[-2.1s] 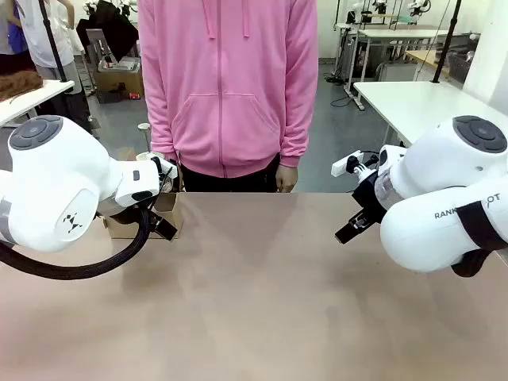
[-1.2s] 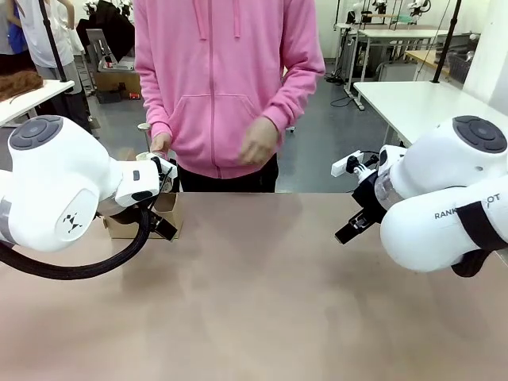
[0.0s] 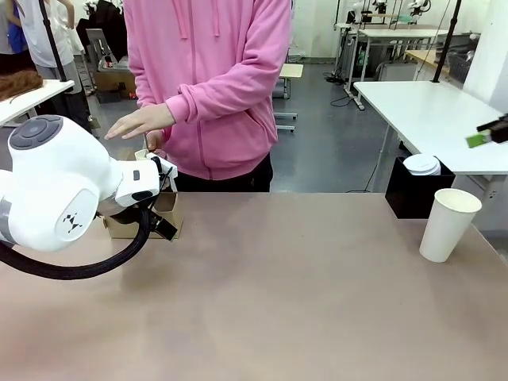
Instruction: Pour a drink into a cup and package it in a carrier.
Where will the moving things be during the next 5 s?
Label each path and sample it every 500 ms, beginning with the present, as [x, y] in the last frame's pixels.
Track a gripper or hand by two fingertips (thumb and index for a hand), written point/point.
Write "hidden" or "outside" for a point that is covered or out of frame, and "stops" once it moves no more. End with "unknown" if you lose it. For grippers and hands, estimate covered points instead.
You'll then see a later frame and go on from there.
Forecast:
glass French press: [155, 176] [155, 176] [155, 176] [155, 176] [155, 176] [157, 174] [171, 159] [184, 131] [177, 124] [174, 132] [191, 125]
hand on the left: [151, 146]/[150, 155] [151, 147]/[151, 155] [151, 148]/[151, 156] [152, 149]/[152, 157] [152, 149]/[152, 158] [155, 147]/[154, 157] [168, 129]/[165, 141] [180, 100]/[176, 113] [170, 92]/[167, 104] [165, 97]/[163, 110] [182, 90]/[180, 104]
hand on the right: [123, 137]/[106, 137] [128, 144]/[108, 145] [133, 149]/[111, 152] [136, 155]/[117, 155] [137, 157]/[125, 151] [140, 154]/[128, 149] [156, 134]/[139, 135] [176, 100]/[161, 100] [169, 89]/[152, 89] [167, 94]/[148, 95] [189, 87]/[169, 86]
robot's right gripper: [478, 134]/[468, 143] [497, 168]/[497, 181] [494, 171]/[494, 184] outside [501, 206]/[506, 227] [485, 214]/[487, 233] [469, 215]/[469, 233] [455, 216]/[455, 233] [445, 213]/[440, 227] [435, 211]/[430, 222] [434, 212]/[429, 222]

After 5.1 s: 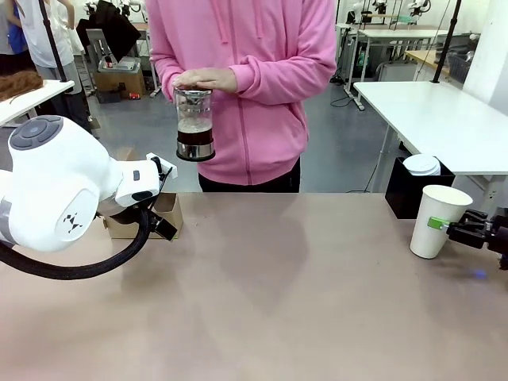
glass French press: [194, 124] [223, 119] [250, 120] [272, 128] [278, 137] [278, 140] [278, 140] [283, 140] [285, 143] [282, 147] [252, 151]
white paper cup: [439, 221] [417, 188] [353, 173] [318, 180] [312, 183] stops
hand on the left: [186, 88]/[183, 102] [215, 86]/[210, 100] [241, 89]/[236, 104] [269, 98]/[262, 110] [284, 109]/[275, 117] [291, 113]/[282, 119] [295, 114]/[287, 119] [304, 113]/[299, 120] [302, 115]/[297, 122] [287, 118]/[281, 127] [244, 122]/[238, 135]
hand on the right: [193, 86]/[173, 84] [230, 82]/[208, 78] [258, 78]/[249, 77] [272, 79]/[284, 89] [286, 89]/[301, 108] [290, 95]/[308, 119] [292, 97]/[312, 125] [299, 101]/[322, 136] [298, 101]/[322, 133] [284, 101]/[306, 125] [249, 108]/[253, 118]
robot's right gripper: [434, 212]/[430, 221] [421, 176]/[411, 185] [346, 163]/[334, 169] [315, 172]/[303, 179] [313, 174]/[301, 181] stops

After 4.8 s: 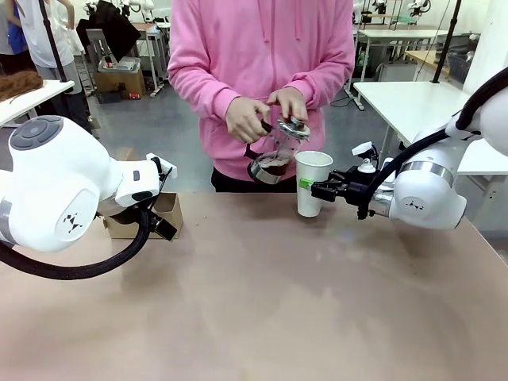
glass French press: [278, 151] [214, 152] [165, 172] [156, 176] stops
white plastic lid: hidden hidden hidden hidden hidden hidden hidden [334, 131] [318, 154] [316, 160] [316, 161]
hand on the left: [268, 119]/[264, 134] [207, 127]/[201, 137] [170, 145]/[166, 155] [176, 165]/[172, 174] [192, 186]/[187, 194] [230, 188]/[226, 194] [270, 181]/[272, 186] [295, 167]/[296, 210] [297, 167]/[301, 206] [277, 170]/[281, 198] [251, 173]/[256, 188]
hand on the right: [268, 102]/[286, 117] [221, 117]/[205, 119] [170, 141]/[153, 141] [219, 151]/[212, 154] [294, 157]/[298, 165] [365, 145]/[375, 153] [407, 141]/[412, 154] [330, 117]/[337, 133] [303, 142]/[311, 158] [313, 151]/[319, 166] [332, 156]/[335, 169]

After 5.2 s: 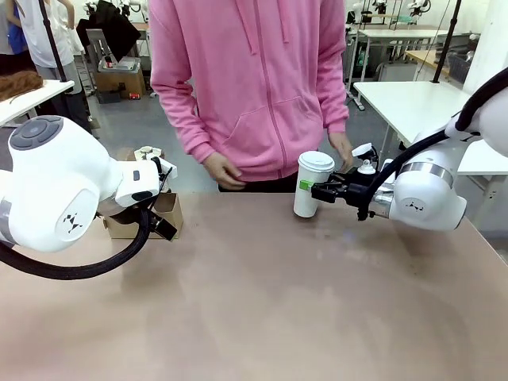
glass French press: [156, 176] [164, 174] [172, 172] [195, 167] [274, 147] [334, 133] hidden [395, 72] [408, 67] hidden hidden
white paper cup: [312, 186] [318, 167] [325, 148] [334, 128] [349, 108] stops
white plastic lid: [317, 161] [324, 140] [331, 119] [340, 95] [356, 68] stops
hand on the left: [240, 174]/[245, 184] [223, 163]/[223, 171] [205, 152]/[200, 158] [203, 140]/[195, 146] [265, 125]/[262, 137] [326, 118]/[324, 127] outside [386, 60]/[385, 69] [416, 59]/[416, 69] [430, 63]/[431, 72] [427, 69]/[428, 78]
hand on the right: [340, 158]/[342, 171] [337, 165]/[336, 176] [333, 173]/[331, 181] [331, 176]/[327, 183] [329, 165]/[330, 171] outside outside outside outside outside outside
robot's left gripper: [173, 238]/[146, 220] [173, 238]/[146, 220] [173, 238]/[146, 220] [173, 238]/[147, 220] [173, 238]/[147, 220] [173, 238]/[147, 220] [173, 238]/[147, 220] [173, 238]/[147, 220] [174, 236]/[147, 218] [151, 192]/[120, 180] [130, 147]/[95, 143]
robot's right gripper: [313, 177]/[300, 184] [312, 177]/[300, 184] [314, 173]/[302, 180] [335, 114]/[323, 121] [348, 98]/[337, 106] stops

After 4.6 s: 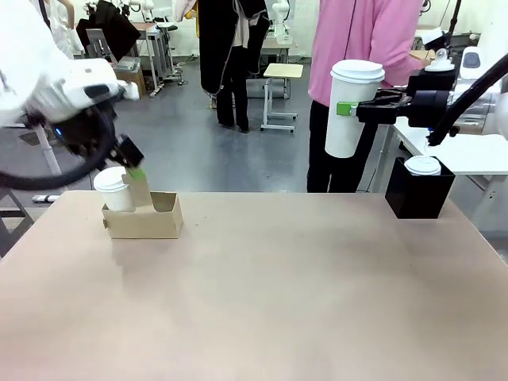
brown cardboard cup carrier: [142, 210] [142, 210] [142, 210] [142, 210] [141, 211] [143, 208] [153, 197] [177, 200] [206, 242] [224, 280] [225, 284]
white lidded paper cup: [119, 198] [119, 198] [119, 198] [118, 198] [117, 198] [119, 196] [126, 184] [147, 186] [177, 231] [198, 271] [200, 275]
hand on the left: [429, 65]/[429, 75] [426, 70]/[428, 79] outside outside outside outside [274, 113]/[270, 119] [241, 116]/[239, 121] outside outside outside
hand on the right: outside outside outside outside outside outside outside [308, 114]/[306, 119] [301, 120]/[300, 126] [306, 131]/[305, 137] [308, 137]/[306, 142]
robot's left gripper: [141, 178]/[108, 168] [135, 147]/[100, 144] [135, 161]/[125, 160] [130, 162]/[129, 162] [133, 166]/[132, 166] [133, 165]/[132, 165] [134, 142]/[134, 142] [165, 138]/[164, 138] [203, 197]/[202, 197] [225, 236]/[224, 236] [230, 243]/[229, 243]

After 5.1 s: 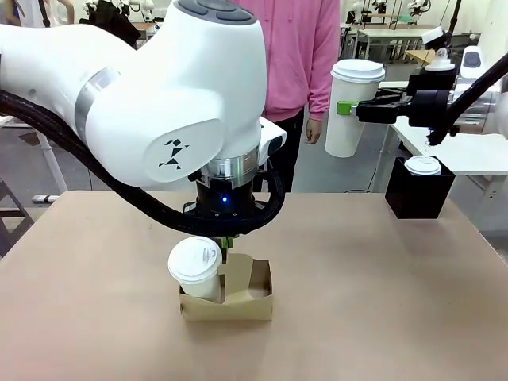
white paper cup: [351, 110] [351, 110] [334, 139] [301, 192] [292, 193] [270, 201] [261, 228] [259, 246] [254, 261] [254, 269] [254, 270]
white plastic lid: [358, 71] [358, 71] [339, 102] [303, 160] [296, 160] [276, 167] [264, 195] [259, 213] [254, 231] [254, 245] [254, 247]
hand on the left: outside outside [215, 149]/[214, 156] [229, 164]/[228, 170] [222, 180]/[219, 187] [215, 193]/[209, 201] [211, 197]/[206, 204] [214, 194]/[209, 201] [220, 190]/[215, 197] [222, 188]/[218, 195] [223, 188]/[219, 194]
hand on the right: [308, 137]/[306, 143] [293, 142]/[291, 148] [304, 152]/[302, 159] [321, 160]/[322, 168] [316, 164]/[318, 172] [312, 165]/[315, 173] [311, 166]/[314, 174] [317, 174]/[319, 182] [320, 183]/[321, 191] [319, 186]/[322, 192] [322, 181]/[325, 188]
robot's left gripper: [231, 243]/[230, 243] [254, 237]/[204, 236] [223, 206]/[178, 203] [160, 194]/[126, 185] [161, 195]/[129, 186] [140, 207]/[120, 202] [131, 216]/[118, 212] [113, 226]/[105, 217] stops
robot's right gripper: [349, 99]/[338, 107] [349, 99]/[338, 107] [327, 132]/[322, 142] [291, 179]/[297, 197] [290, 181]/[296, 198] [256, 185]/[269, 204] [244, 217]/[263, 236] [242, 233]/[262, 252] [238, 250]/[258, 269] [239, 265]/[259, 285] [242, 256]/[267, 281]

